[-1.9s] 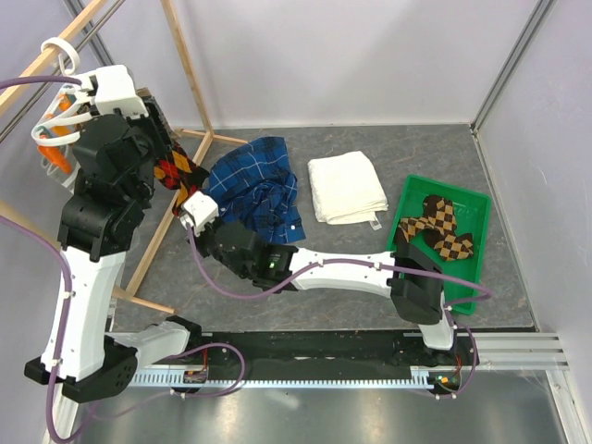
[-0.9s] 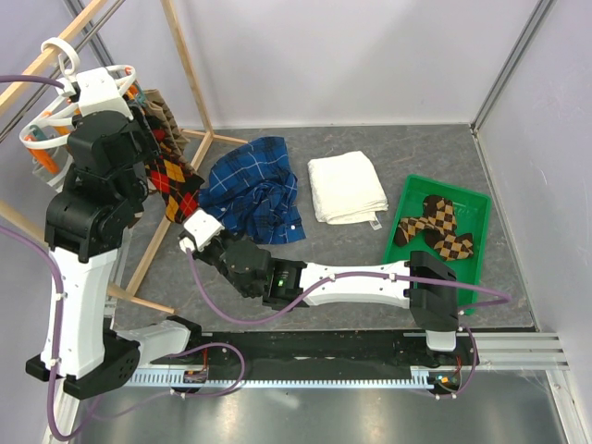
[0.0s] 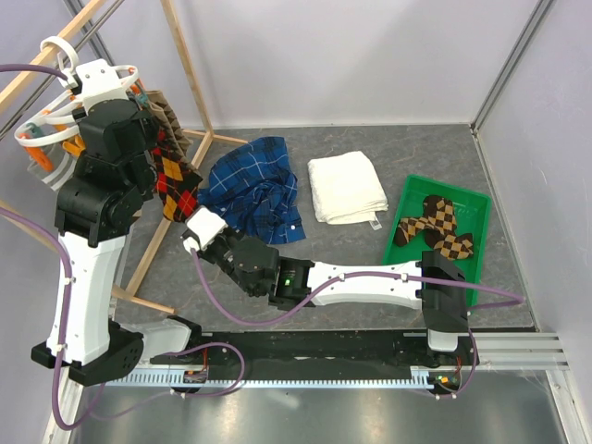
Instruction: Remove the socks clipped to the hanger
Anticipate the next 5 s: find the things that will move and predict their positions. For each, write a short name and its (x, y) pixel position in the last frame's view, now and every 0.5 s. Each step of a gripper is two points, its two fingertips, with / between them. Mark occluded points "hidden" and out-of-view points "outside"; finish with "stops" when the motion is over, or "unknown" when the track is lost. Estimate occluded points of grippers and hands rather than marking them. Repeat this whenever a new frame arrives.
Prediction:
red argyle sock: (172, 176) (172, 177) (167, 177) (166, 177) (158, 185) (152, 189) stops
robot's left gripper: (107, 132)/(129, 124) (117, 123)/(117, 123) (108, 126)/(127, 119) (119, 128)/(142, 119) (117, 141)/(141, 132) (117, 143)/(142, 133) (132, 136)/(156, 126) (121, 135)/(146, 124) (104, 134)/(131, 123) (103, 129)/(120, 123) (105, 125)/(115, 121)
robot's right gripper: (194, 218)/(194, 218) (195, 219)/(195, 219) (195, 220)/(195, 220) (197, 222)/(197, 222) (183, 231)/(183, 231) (168, 230)/(168, 230) stops

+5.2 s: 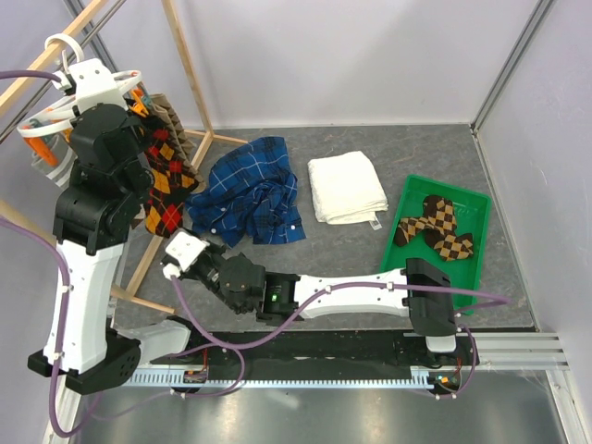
red argyle sock: (159, 189) (166, 188) (174, 181) (173, 180) (171, 180) (169, 179) (170, 178) (170, 178) (175, 178) (177, 172) (179, 166)
tan checkered sock: (173, 132) (173, 138) (177, 141) (181, 142) (181, 142) (176, 136) (167, 133) (170, 131) (170, 129) stops
robot's left gripper: (107, 125)/(117, 121) (108, 124)/(118, 120) (108, 123)/(118, 119) (113, 121)/(123, 118) (115, 120)/(125, 117) (126, 115)/(128, 115) (132, 114)/(132, 114) (126, 119)/(151, 116) (135, 123)/(160, 121) (145, 126)/(170, 124) (123, 125)/(151, 121)
robot's right gripper: (177, 231)/(177, 231) (205, 243)/(205, 243) (223, 236)/(223, 236) (224, 233)/(224, 233) (204, 216)/(204, 216) (201, 222)/(201, 222) (199, 222)/(199, 222) (204, 209)/(204, 209) (201, 209)/(201, 209) (206, 201)/(206, 201) (216, 184)/(216, 184)

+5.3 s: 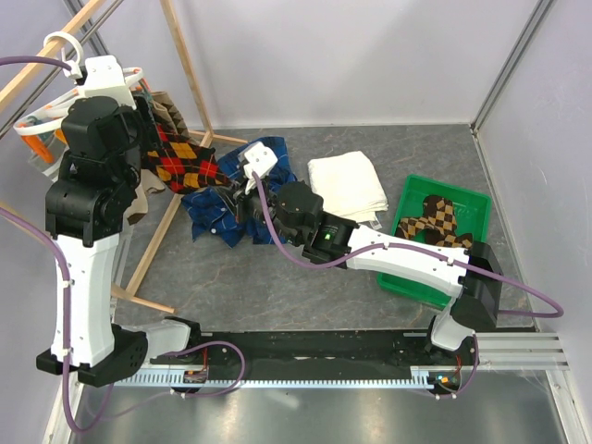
red argyle sock: (179, 163) (176, 166) (170, 173) (173, 199) (190, 239) (191, 221) hidden hidden (433, 215) hidden (454, 215)
white round clip hanger: (79, 100) (79, 98) (80, 96) (82, 95) (86, 92) (90, 89) stops
robot's left gripper: (116, 126)/(144, 121) (110, 124)/(139, 118) (97, 123)/(124, 116) (101, 119)/(115, 115) (110, 114)/(110, 114) (104, 119)/(131, 114) (139, 143)/(173, 148) (192, 179)/(218, 192) (214, 201)/(236, 211) (208, 199)/(230, 201) (185, 195)/(209, 191)
robot's right gripper: (215, 184)/(215, 184) (208, 195)/(208, 195) (193, 224)/(193, 224) (190, 230)/(190, 230) (190, 232)/(190, 232) (221, 221)/(221, 221) (335, 170)/(335, 170) (446, 163)/(446, 163) (438, 185)/(452, 189) (373, 163)/(386, 163) (281, 143)/(293, 136)

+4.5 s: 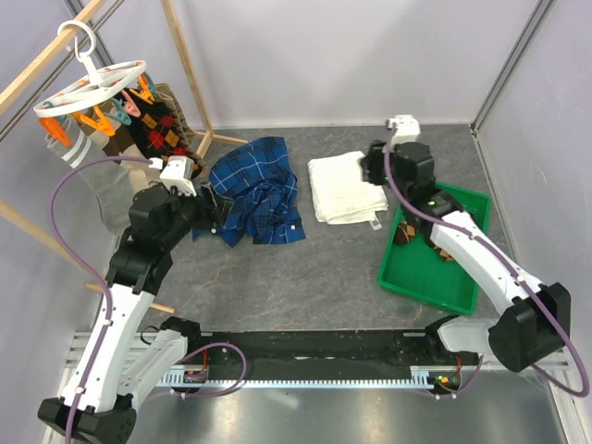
red argyle sock: (163, 136) (163, 136) (159, 136) (160, 137) (166, 139) (167, 139) (160, 139) (173, 147) (173, 157) stops
robot's left gripper: (208, 199)/(230, 201) (184, 192)/(208, 188) (171, 143)/(194, 137) (168, 137)/(168, 137) (156, 138)/(156, 138) (148, 147)/(177, 140) (157, 134)/(165, 132) (162, 136)/(162, 136) (168, 146)/(168, 146) (172, 150)/(172, 150) (172, 151)/(172, 151)
robot's right gripper: (362, 160)/(374, 159) (281, 143)/(294, 136) (287, 144)/(301, 135) (288, 149)/(301, 139) (278, 154)/(290, 143) (270, 163)/(282, 152) (269, 164)/(282, 153) (257, 174)/(269, 162) (223, 176)/(235, 163) (182, 196)/(198, 178) (195, 183)/(195, 183)

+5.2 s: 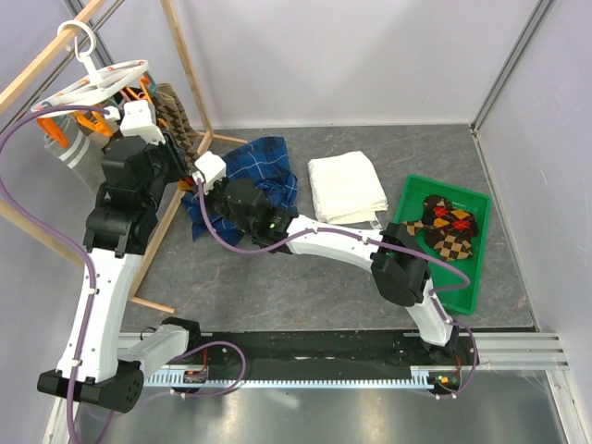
red argyle sock: (172, 157) (173, 154) (174, 157) (173, 157) (173, 158) (179, 178) (205, 195) (310, 162) (391, 167) (419, 217) (434, 237)
tan checkered sock: (179, 127) (179, 127) (182, 128) (187, 125) (189, 124) (187, 125) (186, 129) (192, 137) (195, 142) (194, 142) (190, 136)
robot's left gripper: (167, 152)/(181, 150) (144, 120)/(170, 115) (155, 100)/(179, 94) (139, 103)/(165, 94) (130, 105)/(156, 96) (140, 95)/(142, 95) (143, 96)/(144, 95) (145, 104)/(146, 104) (142, 110)/(149, 108) (136, 114)/(148, 111) (134, 126)/(151, 121)
robot's right gripper: (194, 185)/(194, 185) (189, 187)/(189, 187) (184, 190)/(184, 190) (182, 191)/(182, 191) (182, 191)/(182, 191) (184, 194)/(184, 194) (196, 199)/(196, 199) (316, 149)/(316, 149) (430, 155)/(430, 155) (430, 211)/(444, 216) (363, 158)/(387, 160)

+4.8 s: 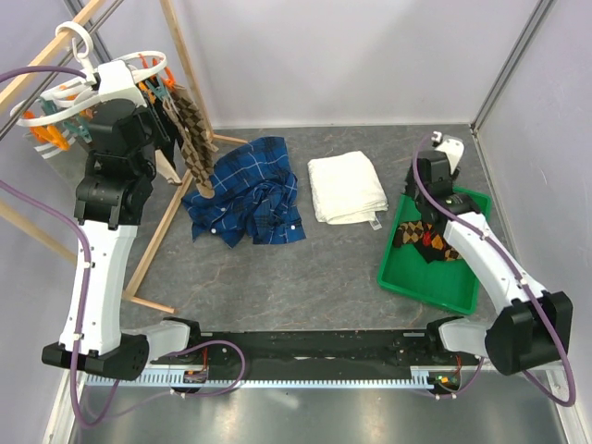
tan checkered sock: (193, 142) (186, 130) (186, 129) (186, 129) (186, 130) (186, 130) (182, 145) (176, 164) (170, 183) (170, 199) (172, 214)
robot's left gripper: (136, 122)/(151, 118) (129, 127)/(147, 122) (128, 133)/(147, 128) (122, 136)/(142, 129) (119, 136)/(139, 130) (116, 137)/(137, 130) (117, 125)/(139, 120) (127, 110)/(149, 105) (135, 102)/(156, 95) (134, 102)/(156, 95) (144, 94)/(145, 94)
robot's right gripper: (412, 183)/(433, 189) (308, 145)/(328, 140) (213, 146)/(229, 130) (184, 149)/(200, 130) (182, 143)/(192, 132) (186, 140)/(186, 140) (178, 156)/(178, 156) (179, 177)/(179, 177) (173, 194)/(173, 194) stops

